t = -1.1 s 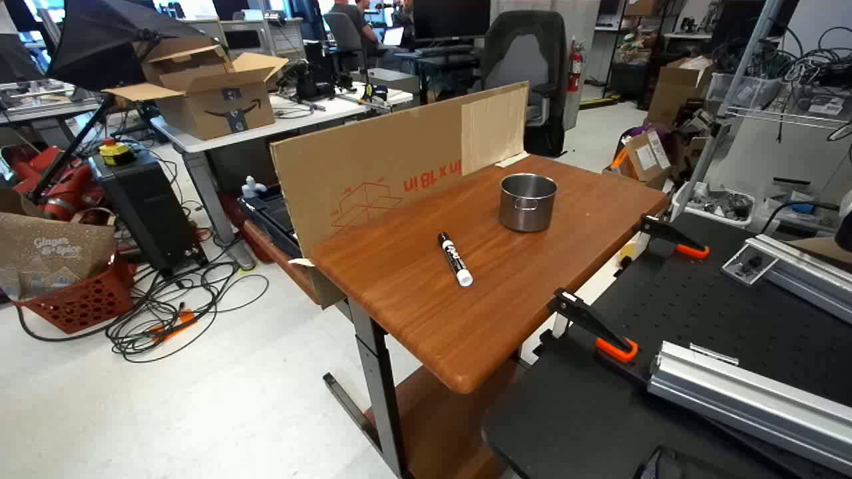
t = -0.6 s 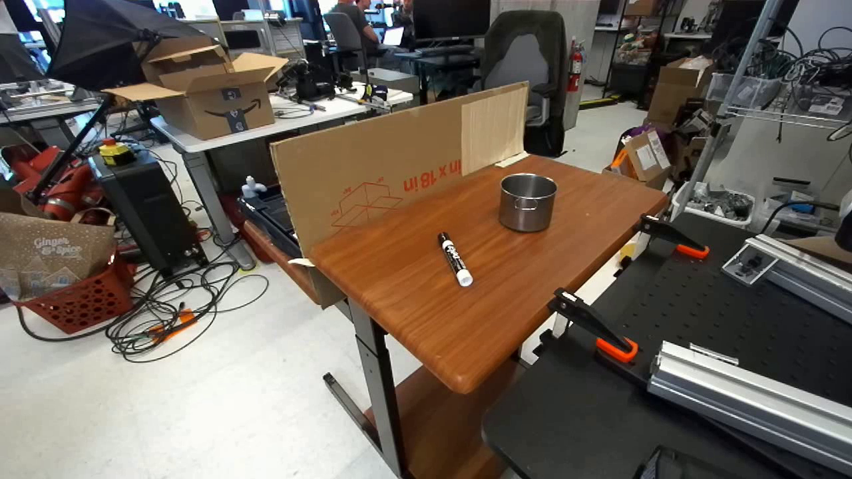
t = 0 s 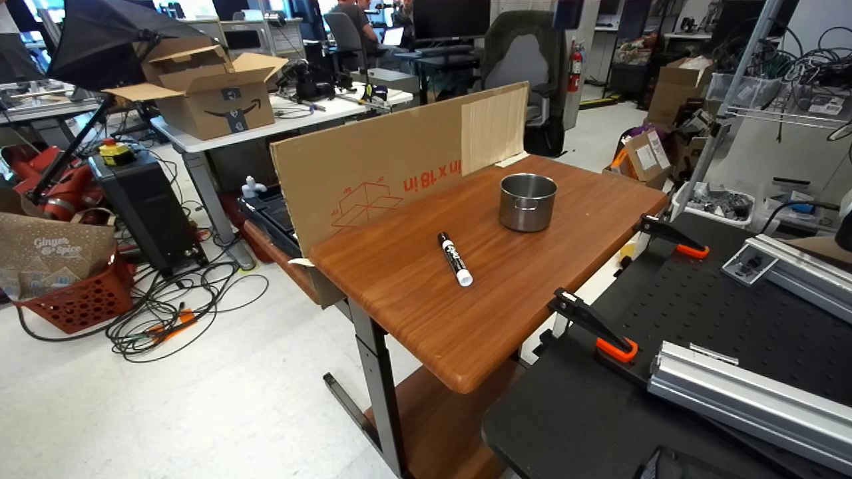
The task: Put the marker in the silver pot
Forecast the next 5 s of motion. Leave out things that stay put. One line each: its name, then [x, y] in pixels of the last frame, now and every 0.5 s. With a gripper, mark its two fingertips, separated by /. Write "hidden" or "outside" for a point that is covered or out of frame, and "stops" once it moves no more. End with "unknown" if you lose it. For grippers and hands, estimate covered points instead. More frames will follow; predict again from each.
black and white marker: [455, 259] [455, 259] [455, 259] [455, 259] [455, 259] [455, 259] [447, 261] [442, 261] [441, 253] [443, 204] [475, 163]
gripper: [632, 35]/[574, 27] [555, 124]/[488, 125] [531, 166]/[468, 173] [500, 192]/[441, 203] [479, 221]/[425, 238] [460, 235]/[410, 250] [441, 239]/[417, 246] [435, 238]/[425, 241] [431, 236]/[421, 238] [431, 182]/[420, 184] [477, 128]/[466, 130]

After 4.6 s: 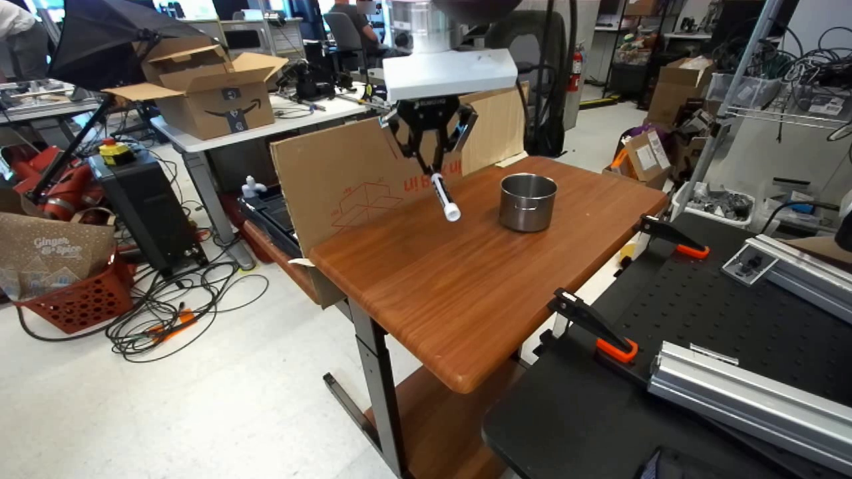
black and white marker: [443, 194] [482, 155] [516, 131] [541, 131] [539, 146] [530, 165] [525, 179] [525, 185] stops
gripper: [438, 171]/[427, 173] [485, 118]/[474, 120] [523, 92]/[511, 93] [554, 95]/[542, 95] [552, 104]/[541, 104] [539, 125]/[528, 125] [530, 150]/[520, 151] [528, 153]/[506, 156] [535, 147]/[488, 154] [534, 119]/[482, 126] [542, 76]/[483, 81]

